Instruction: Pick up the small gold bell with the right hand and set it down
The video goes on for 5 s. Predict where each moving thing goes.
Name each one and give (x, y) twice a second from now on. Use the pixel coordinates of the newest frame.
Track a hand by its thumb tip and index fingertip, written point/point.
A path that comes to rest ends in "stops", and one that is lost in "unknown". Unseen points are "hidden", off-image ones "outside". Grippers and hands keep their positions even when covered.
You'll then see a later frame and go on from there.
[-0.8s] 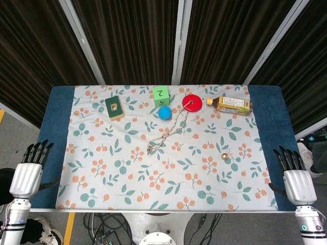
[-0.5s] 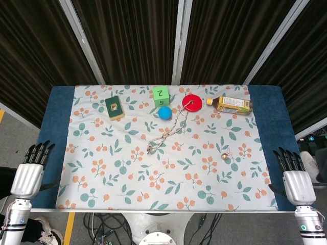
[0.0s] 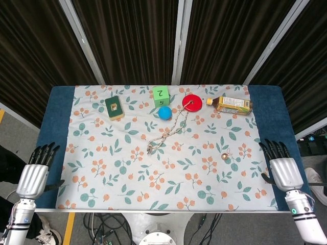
small gold bell: (225, 157) (225, 157) (225, 157) (225, 157) (225, 157) (225, 157) (225, 154) (226, 150) (224, 148) (226, 150) (231, 146)
right hand: (262, 174)/(259, 143) (238, 165)/(228, 138) (229, 160)/(222, 144) (226, 157)/(222, 148) (225, 156)/(223, 150) (225, 155)/(223, 151) (225, 152)/(223, 148) (226, 148)/(225, 144) (226, 145)/(224, 142) (228, 148)/(227, 144) (232, 145)/(231, 140)

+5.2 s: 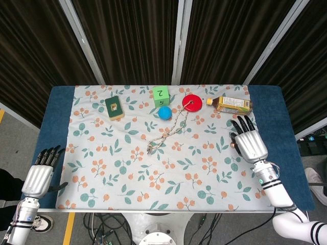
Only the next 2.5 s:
small gold bell: (234, 145) hidden (226, 150) (219, 156) (217, 159) (217, 159)
right hand: (234, 143)/(232, 139) (225, 148)/(223, 143) (228, 148)/(226, 144) (219, 155)/(217, 151) (217, 157)/(215, 153) (222, 159)/(212, 139)

